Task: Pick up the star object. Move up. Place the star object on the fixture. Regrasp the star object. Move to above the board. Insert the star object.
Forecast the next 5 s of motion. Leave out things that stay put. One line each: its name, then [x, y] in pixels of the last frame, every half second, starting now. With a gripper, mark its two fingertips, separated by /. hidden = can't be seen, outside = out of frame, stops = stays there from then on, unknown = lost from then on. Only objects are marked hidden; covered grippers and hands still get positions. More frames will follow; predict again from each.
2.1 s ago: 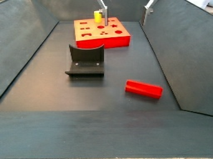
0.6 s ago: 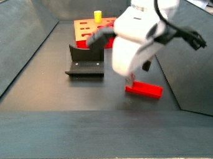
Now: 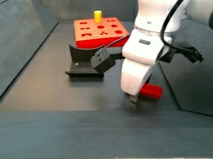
red star-shaped peg: [144, 89] [144, 90] [146, 91] [148, 89] [151, 78] [155, 64] [162, 43] [153, 28] [132, 17] [114, 13] [97, 16]
gripper: [135, 99]/[144, 83] [137, 94]/[141, 87] [140, 95]/[144, 88] [140, 93]/[145, 86] [143, 83]/[148, 76] [146, 69]/[151, 62] [152, 49]/[157, 43] [141, 32]/[149, 28] [120, 21]/[133, 20] [103, 14]/[118, 15] [91, 15]/[104, 17]

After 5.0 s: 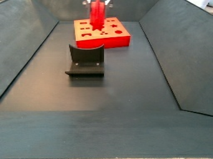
red star-shaped peg: [97, 16] [86, 15] [85, 15] [86, 36] [87, 55] [86, 56] stops
gripper: [91, 15]/[104, 17] [80, 15]/[93, 16] [78, 14]/[91, 15] [80, 34]/[92, 33] [81, 53]/[91, 52] [76, 55]/[95, 54] [71, 43]/[96, 43] [68, 26]/[95, 25] [70, 5]/[97, 3] [70, 6]/[97, 3] [70, 7]/[98, 4]

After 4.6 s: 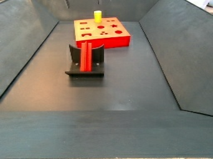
red star-shaped peg: [86, 57] [86, 57] [86, 57] [86, 57] [86, 57] [86, 57] [86, 57] [86, 57] [85, 53] [85, 44] [84, 27]
gripper: [70, 6]/[97, 3] [70, 7]/[98, 4] [70, 6]/[99, 4] [70, 5]/[100, 4] [69, 4]/[99, 2] [72, 21]/[101, 19] [75, 39]/[101, 38] [76, 52]/[100, 51] [75, 54]/[99, 52] [80, 43]/[92, 43] [79, 25]/[90, 25]

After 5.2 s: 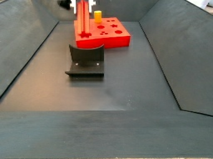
red star-shaped peg: [83, 19] [82, 1] hidden hidden hidden hidden hidden hidden [115, 2] [115, 7] [115, 12]
gripper: [78, 16]/[91, 16] outside outside outside outside outside outside outside outside/[117, 1] [110, 8]/[116, 9] [113, 10]/[120, 11]

